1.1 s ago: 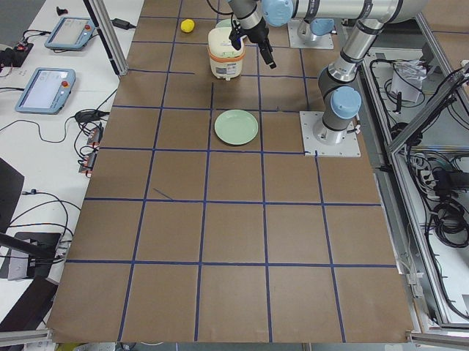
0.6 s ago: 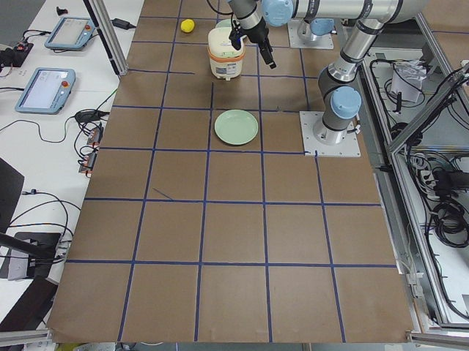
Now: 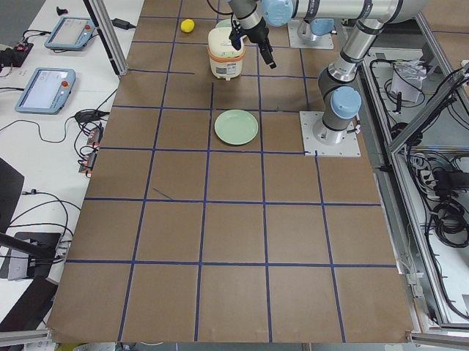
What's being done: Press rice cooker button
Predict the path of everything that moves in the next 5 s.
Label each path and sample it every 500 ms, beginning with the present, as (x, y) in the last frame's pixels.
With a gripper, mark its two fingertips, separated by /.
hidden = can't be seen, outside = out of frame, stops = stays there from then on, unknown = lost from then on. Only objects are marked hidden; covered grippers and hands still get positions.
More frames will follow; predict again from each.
robot's right gripper: outside outside (225, 4)/(225, 4) (229, 13)/(229, 13) (230, 17)/(230, 17) (229, 19)/(229, 19) (230, 23)/(230, 23) (230, 26)/(230, 26) stops

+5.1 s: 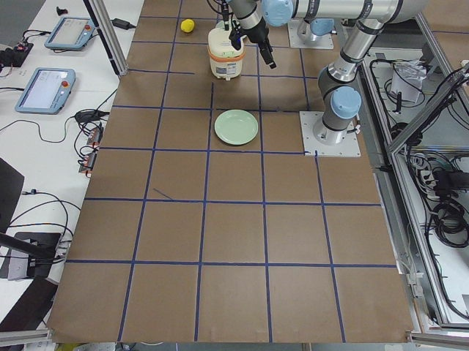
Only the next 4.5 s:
robot's right gripper: (228, 29)/(228, 29) (228, 28)/(228, 28) (224, 19)/(224, 18) (218, 4)/outside outside outside outside stops

